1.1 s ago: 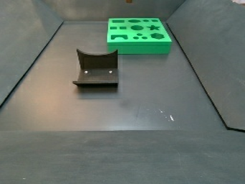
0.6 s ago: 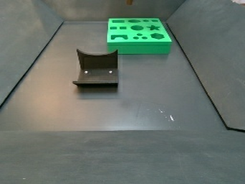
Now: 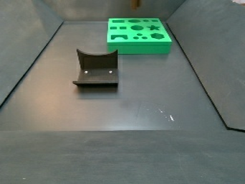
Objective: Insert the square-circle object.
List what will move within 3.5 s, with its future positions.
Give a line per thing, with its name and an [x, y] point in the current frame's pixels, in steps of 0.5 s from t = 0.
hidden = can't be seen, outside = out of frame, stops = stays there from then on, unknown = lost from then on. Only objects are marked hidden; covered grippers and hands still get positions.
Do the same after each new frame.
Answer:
brown square-circle peg: [136, 3] [147, 6] [148, 7] [149, 8] [151, 8] [152, 9] stops

